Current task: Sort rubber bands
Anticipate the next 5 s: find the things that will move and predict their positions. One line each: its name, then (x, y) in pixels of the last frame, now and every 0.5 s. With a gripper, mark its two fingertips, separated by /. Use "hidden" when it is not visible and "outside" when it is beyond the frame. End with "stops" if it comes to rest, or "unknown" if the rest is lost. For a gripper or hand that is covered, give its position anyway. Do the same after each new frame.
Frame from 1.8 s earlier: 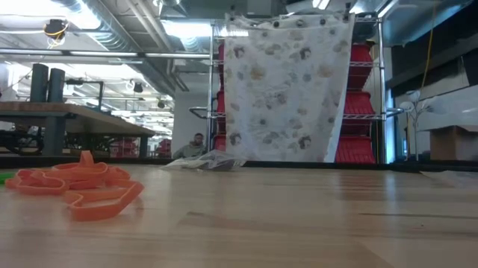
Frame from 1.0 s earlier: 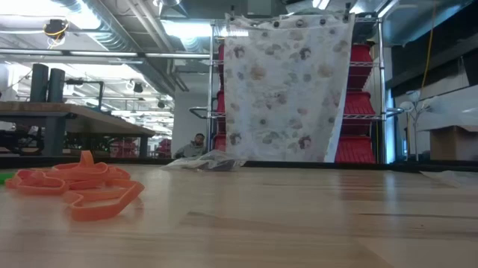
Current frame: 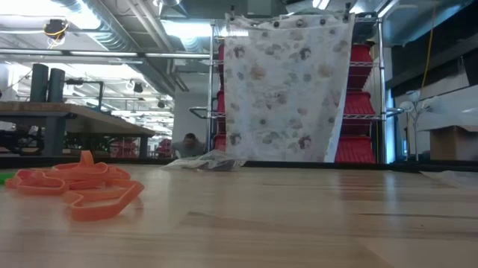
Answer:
clear plastic zip bag: hidden (199, 3) (199, 9) (200, 28) (203, 35) (206, 42) (207, 48) (203, 49) (201, 50) (204, 52) (208, 55)
robot's left gripper: outside outside outside outside outside (183, 40)/(181, 31) (181, 51)/(181, 45) (185, 1)/outside (197, 20)/(194, 12) (217, 67)/(218, 64) (198, 16)/(198, 10)
robot's right gripper: outside outside outside (229, 1)/(229, 1) (217, 20)/(217, 20) (211, 7)/(211, 7) (211, 9)/(211, 9) (212, 12)/(212, 12) (211, 10)/(211, 10) (209, 2)/(209, 2) (210, 24)/(210, 24)

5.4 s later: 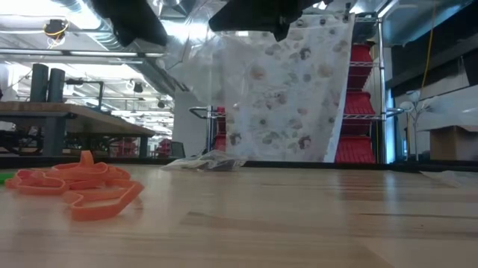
clear plastic zip bag: (211, 57) (211, 57) (211, 57) (210, 57) (201, 63) (191, 66) (189, 60) (196, 61) (185, 70) (166, 52) (189, 105)
robot's left gripper: (166, 42)/(165, 36) (169, 67)/(168, 52) (201, 68)/(199, 52) (199, 79)/(199, 79) (188, 68)/(188, 68) (181, 65)/(181, 65) (175, 58)/(175, 58) (175, 55)/(175, 55) (179, 49)/(179, 49) (157, 42)/(157, 42) (170, 86)/(170, 86)
robot's right gripper: (211, 29)/(211, 29) (211, 29)/(211, 29) (210, 26)/(210, 26) (210, 26)/(210, 26) (216, 50)/(217, 51) outside/(232, 5) (234, 31)/(231, 34) (229, 52)/(229, 52) (231, 76)/(231, 76) (263, 103)/(263, 103) (288, 106)/(291, 105)

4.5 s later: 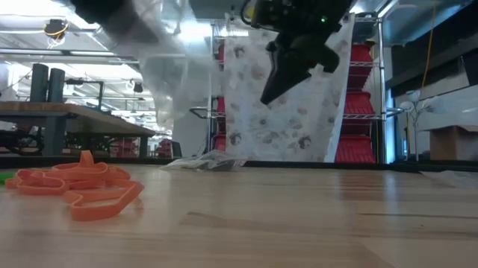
clear plastic zip bag: (166, 52) (189, 105) (201, 127) (205, 128) (206, 123) (204, 109) (205, 103) (194, 114) (179, 129) (178, 126) (166, 131)
robot's left gripper: (157, 42)/(157, 42) (170, 86)/(170, 86) (183, 102)/(182, 100) (194, 104)/(195, 102) (209, 92)/(209, 92) (211, 86)/(211, 86) (212, 83)/(212, 83) (203, 67)/(203, 67) (182, 91)/(184, 87) (160, 52)/(157, 38) (126, 53)/(118, 35)
robot's right gripper: (263, 103)/(263, 103) (288, 106)/(291, 105) (239, 64)/(246, 70) (192, 94)/(200, 97) (199, 114)/(199, 114) (198, 114)/(213, 110) (202, 96)/(226, 80) (178, 93)/(199, 102) (182, 95)/(202, 107) (205, 41)/(217, 68) outside/(174, 44)

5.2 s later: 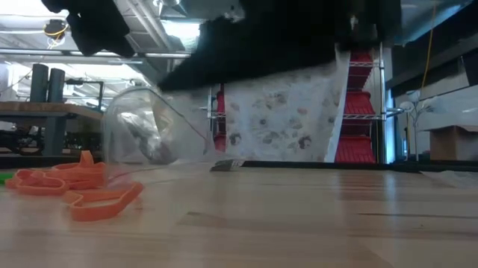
clear plastic zip bag: (158, 136) (146, 136) (133, 136) (130, 136) (143, 137) stops
orange rubber band: (104, 199) (110, 197) (116, 195) (129, 177) (153, 134) (146, 161) (134, 190) (134, 190) (133, 191) (157, 132) (142, 119)
robot's left gripper: (132, 54)/(126, 36) (134, 56)/(128, 37) (134, 55)/(128, 37) (135, 50)/(130, 29) (127, 47)/(120, 25) (116, 33)/(107, 9) (120, 34)/(112, 12) (120, 33)/(112, 10) (121, 33)/(113, 11) (123, 31)/(115, 7) (126, 24)/outside
robot's right gripper: (190, 81)/(163, 88) (128, 167)/(121, 152) (131, 202)/(129, 194) (127, 172)/(127, 172) (161, 101)/(161, 101) (163, 96)/(163, 96) (134, 99)/(134, 99) (148, 195)/(164, 188) (153, 210)/(154, 209) (183, 136)/(184, 136) (161, 124)/(161, 124)

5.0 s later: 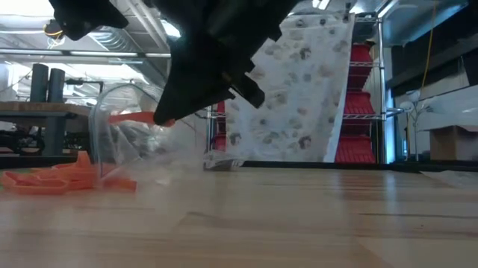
orange rubber band: (142, 119) (158, 161) stops
robot's left gripper: (126, 24)/outside (108, 23)/outside outside outside (67, 23)/outside (97, 96)/(95, 88) (114, 134)/(113, 131) (137, 123)/(141, 120) (65, 92)/(53, 75) (51, 114)/(26, 99) (80, 143)/(61, 141)
robot's right gripper: (161, 124)/(161, 124) (159, 115)/(178, 124) (180, 66)/(195, 76) (138, 28)/(161, 49) (197, 66)/(208, 77) (210, 101)/(217, 103) (195, 132)/(205, 132) (211, 136)/(217, 136) (223, 120)/(232, 124) (238, 138)/(251, 134) (240, 153)/(255, 153)

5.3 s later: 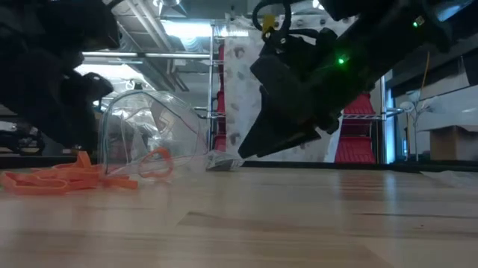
orange rubber band: (78, 166) (78, 166) (99, 90) (119, 14) (147, 74) (164, 125) (145, 122) (152, 88) (155, 79) (159, 74) (163, 69)
robot's left gripper: (94, 148)/(74, 148) (90, 165)/(78, 167) (56, 67)/(56, 66) outside (183, 89)/(183, 89) (177, 112)/(177, 112) (159, 118)/(159, 118) (167, 73)/(167, 73) (168, 71)/(167, 71) (170, 69)/(170, 69) (179, 59)/(179, 59)
robot's right gripper: (243, 155)/(257, 155) (242, 148)/(257, 147) (243, 145)/(258, 144) (240, 142)/(255, 141) (241, 146)/(256, 145) (241, 147)/(256, 146) (241, 146)/(255, 146) (228, 141)/(244, 144) (199, 120)/(215, 128) (197, 137)/(210, 143) (201, 142)/(202, 142)

